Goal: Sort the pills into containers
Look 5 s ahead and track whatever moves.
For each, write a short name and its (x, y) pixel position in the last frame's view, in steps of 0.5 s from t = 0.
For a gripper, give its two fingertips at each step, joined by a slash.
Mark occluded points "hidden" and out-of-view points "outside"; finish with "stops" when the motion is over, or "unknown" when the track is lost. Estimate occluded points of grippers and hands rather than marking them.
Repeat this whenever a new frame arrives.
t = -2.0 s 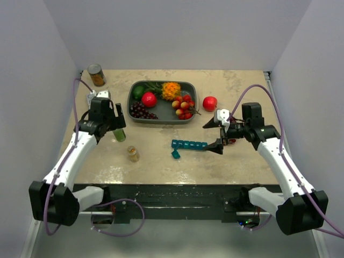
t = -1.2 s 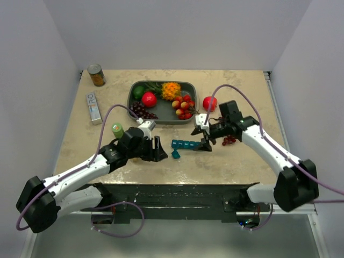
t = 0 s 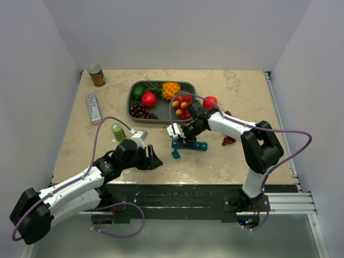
small teal pill compartment lid: (176, 154) (176, 154) (176, 154) (175, 155) (182, 153) (190, 153) stops
robot's left gripper: (153, 162)/(162, 163) (153, 163)/(162, 164) (153, 163)/(162, 164) (153, 163)/(162, 164) (157, 164)/(165, 165) (163, 165)/(170, 165) (176, 170)/(180, 170) (182, 167)/(185, 166) (181, 168)/(183, 167) (184, 165)/(186, 164) (188, 166)/(190, 164)
robot's right gripper: (180, 147)/(178, 141) (180, 147)/(178, 144) (179, 146)/(178, 145) (179, 146)/(179, 145) (186, 144)/(185, 143) (195, 145)/(195, 144) stops

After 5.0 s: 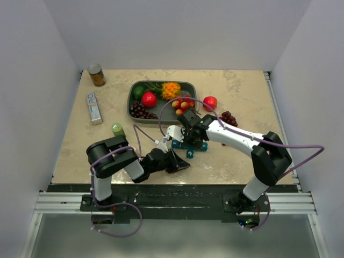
robot's left gripper: (188, 166)/(190, 164) (189, 165)/(190, 164) (190, 161)/(191, 160) (190, 160)/(191, 159) (190, 160)/(191, 159) (190, 160)/(191, 160) (190, 160)/(191, 160) (194, 160)/(194, 160) stops
robot's right gripper: (195, 147)/(195, 146) (194, 147)/(195, 146) (194, 147)/(195, 146) (194, 148)/(194, 146) (193, 149)/(193, 145) (192, 152)/(193, 144) (193, 146)/(195, 137) (195, 136)/(196, 133) (195, 137)/(196, 134) (196, 142)/(197, 139) (194, 145)/(194, 142)

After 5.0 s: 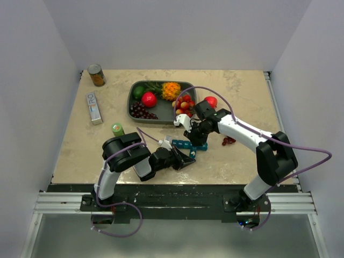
robot's right gripper: (193, 145)/(194, 142) (193, 149)/(194, 146) (193, 151)/(193, 149) stops

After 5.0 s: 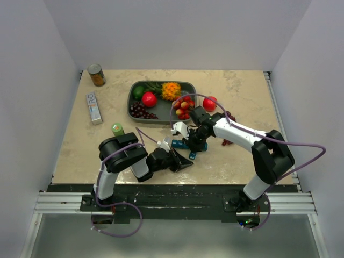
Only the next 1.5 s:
robot's left gripper: (193, 162)/(193, 162) (192, 161)/(193, 161) (192, 161)/(193, 161) (183, 167)/(184, 166)
robot's right gripper: (193, 152)/(193, 150) (192, 153)/(192, 151) (192, 152)/(192, 150) (199, 141)/(201, 135)

